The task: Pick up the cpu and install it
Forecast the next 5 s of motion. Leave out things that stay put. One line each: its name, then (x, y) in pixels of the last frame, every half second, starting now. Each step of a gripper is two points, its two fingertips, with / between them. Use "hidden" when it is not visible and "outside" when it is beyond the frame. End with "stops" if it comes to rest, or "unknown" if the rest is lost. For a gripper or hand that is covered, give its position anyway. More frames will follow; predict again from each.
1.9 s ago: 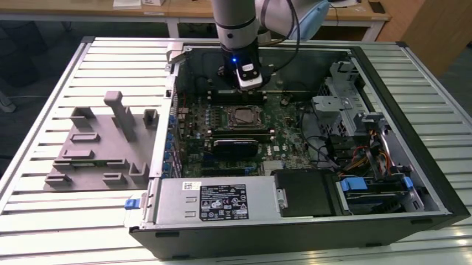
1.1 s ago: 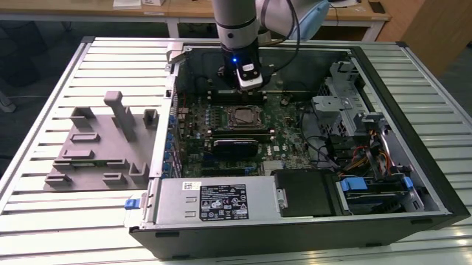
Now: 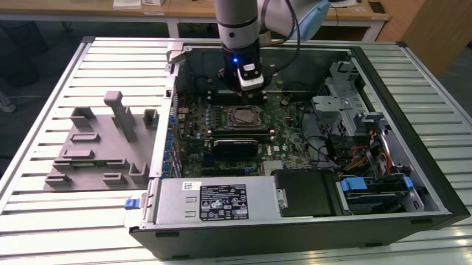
gripper: (247, 102)/(247, 102) (247, 104)/(247, 103) (247, 105)/(247, 105) (247, 107)/(247, 106) (247, 108)/(247, 108) (248, 110)/(247, 110) (247, 112)/(247, 112) (245, 114)/(245, 114) (245, 114)/(245, 114) (245, 113)/(245, 113) (246, 110)/(245, 110)

